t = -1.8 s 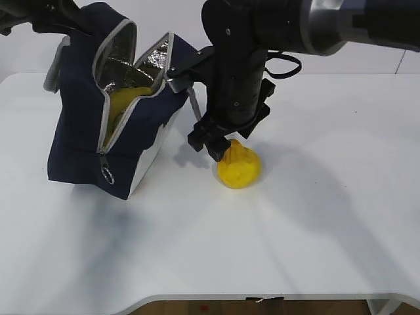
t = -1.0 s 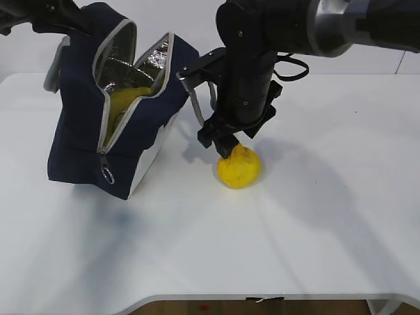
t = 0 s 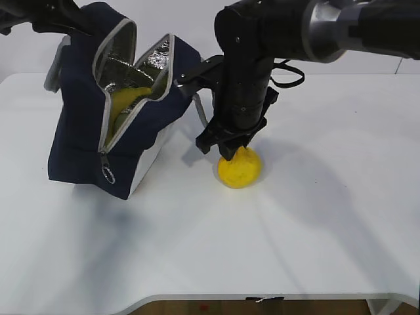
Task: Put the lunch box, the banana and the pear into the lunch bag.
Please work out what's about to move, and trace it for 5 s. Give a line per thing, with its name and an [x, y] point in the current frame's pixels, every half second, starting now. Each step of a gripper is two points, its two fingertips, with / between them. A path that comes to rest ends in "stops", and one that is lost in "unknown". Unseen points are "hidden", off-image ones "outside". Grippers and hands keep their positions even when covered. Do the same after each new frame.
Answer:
yellow pear: [239, 165] [258, 136] [248, 62] [168, 31] [151, 105] [161, 108] hidden hidden hidden [169, 102] [215, 110]
navy lunch bag with grey zipper: [118, 107] [118, 107] [121, 106] [127, 103] [127, 103] [125, 104] [118, 107] [118, 108] [128, 105] [147, 101] [203, 106]
yellow banana: [123, 107] [123, 107] [127, 105] [133, 103] [133, 103] [129, 103] [123, 102] [123, 102] [131, 99] [148, 93] [199, 95]
robot's left gripper: [91, 31]/[92, 30] [91, 31]/[92, 30] [96, 27]/[96, 27] [103, 23]/[103, 23] [103, 23]/[103, 22] [100, 27]/[100, 27] [91, 34]/[92, 33] [91, 34]/[92, 33] [91, 34]/[92, 33] [121, 33]/[121, 33] [186, 32]/[186, 32]
robot's right gripper: [228, 156]/[241, 147] [248, 127]/[261, 116] [241, 43]/[257, 33] [172, 10]/[188, 4] [144, 65]/[169, 53] [180, 38]/[211, 27] [202, 48]/[231, 52] [188, 71]/[212, 81] [190, 90]/[194, 92] [198, 69]/[199, 70] [254, 58]/[255, 58]

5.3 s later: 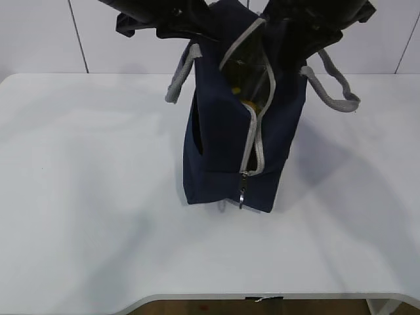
yellow pear: [248, 117] [255, 121] [257, 126] [262, 128] [266, 126] stops
navy lunch bag with grey zipper: [241, 110] [256, 115] [257, 124] [259, 132] stops
yellow banana: [234, 96] [243, 103] [243, 107] [243, 109] hidden hidden hidden hidden hidden hidden hidden
robot's left gripper: [220, 31]/[220, 31] [234, 47]/[234, 47] [236, 61]/[237, 60] [234, 66]/[240, 62] [226, 62]/[247, 50] [200, 30]/[224, 20] [162, 50]/[186, 48] [154, 70]/[177, 68] [165, 94]/[189, 100] [158, 126]/[179, 136] [134, 108]/[155, 115]
robot's right gripper: [283, 65]/[284, 65] [298, 64]/[299, 64] [293, 82]/[293, 82] [287, 84]/[300, 81] [288, 65]/[317, 59] outside [386, 65]/outside [364, 232]/[390, 209] [348, 260]/[370, 230] [326, 252]/[348, 226] [283, 240]/[302, 216]

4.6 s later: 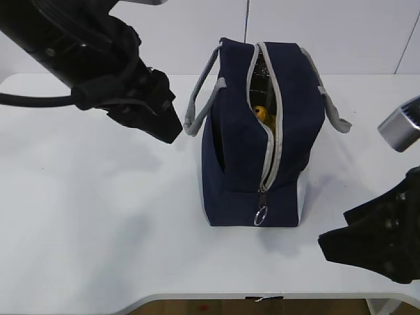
robot's left gripper: [158, 124]/[179, 134] [134, 106]/[154, 112] [118, 91]/[137, 94] [118, 93]/[136, 95] [118, 93]/[136, 95] [118, 93]/[136, 96] [118, 102]/[136, 105] [121, 110]/[138, 112] stops
robot's right gripper: [322, 253]/[344, 228] [278, 240]/[296, 216] [254, 233]/[271, 212] [248, 229]/[266, 210] [251, 222]/[270, 208] [245, 226]/[261, 207] [250, 224]/[266, 205] [241, 217]/[259, 196] [242, 208]/[261, 187] [251, 223]/[269, 201] [245, 216]/[264, 196]

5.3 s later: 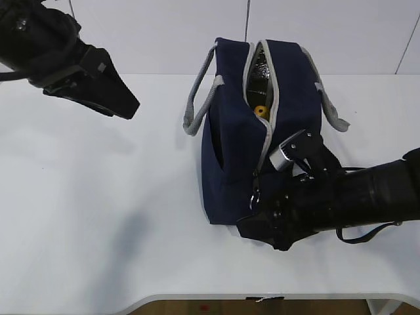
robot's right gripper: [238, 227]/[256, 208] [234, 213]/[252, 195] [230, 211]/[247, 192] [228, 204]/[244, 185] [238, 199]/[246, 190] [241, 199]/[248, 190] [243, 201]/[250, 192] [244, 203]/[251, 194] [248, 199]/[248, 199] [253, 200]/[253, 199] [259, 181]/[259, 180]

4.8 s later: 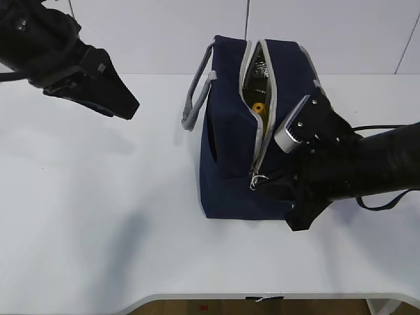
navy lunch bag with grey zipper: [257, 129] [255, 128] [250, 127] [245, 129] [240, 132] [235, 134] [232, 131] [232, 129] [234, 129] [229, 130] [223, 132]
robot's left gripper: [121, 110]/[137, 113] [123, 109]/[139, 112] [127, 108]/[143, 109] [133, 109]/[149, 110] [142, 103]/[157, 103] [147, 97]/[161, 97] [156, 91]/[170, 92] [173, 90]/[187, 92] [186, 93]/[199, 93] [197, 92]/[197, 92] [190, 100]/[190, 100]
robot's right gripper: [257, 190]/[257, 189] [260, 169]/[260, 168] [250, 115]/[251, 114] [235, 88]/[235, 88] [238, 73]/[238, 73] [232, 52]/[232, 52] [228, 38]/[229, 37] [227, 39]/[227, 39] [226, 40]/[226, 39] [227, 40]/[227, 39] [228, 27]/[229, 27]

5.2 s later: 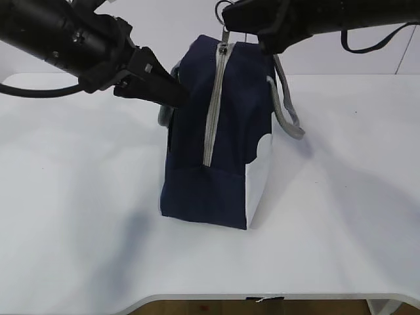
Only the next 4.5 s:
navy lunch bag with grey zipper: [220, 133] [216, 135] [217, 138] [216, 138] [214, 138] [212, 139] [209, 140] [207, 140] [205, 142] [202, 143]
robot's left gripper: [186, 103]/[186, 103] [182, 108]/[182, 108] [178, 112]/[178, 112] [178, 114]/[178, 114] [177, 117]/[177, 117] [175, 120]/[175, 120] [171, 127]/[171, 127] [161, 132]/[161, 132] [146, 130]/[146, 130] [143, 123]/[149, 127]
robot's right gripper: [229, 16]/[229, 16] [222, 19]/[222, 19] [221, 63]/[222, 63] [224, 45]/[224, 45] [219, 25]/[219, 25] [217, 18]/[217, 18] [214, 20]/[214, 20] [237, 31]/[237, 31] [246, 52]/[246, 52] [243, 55]/[243, 55]

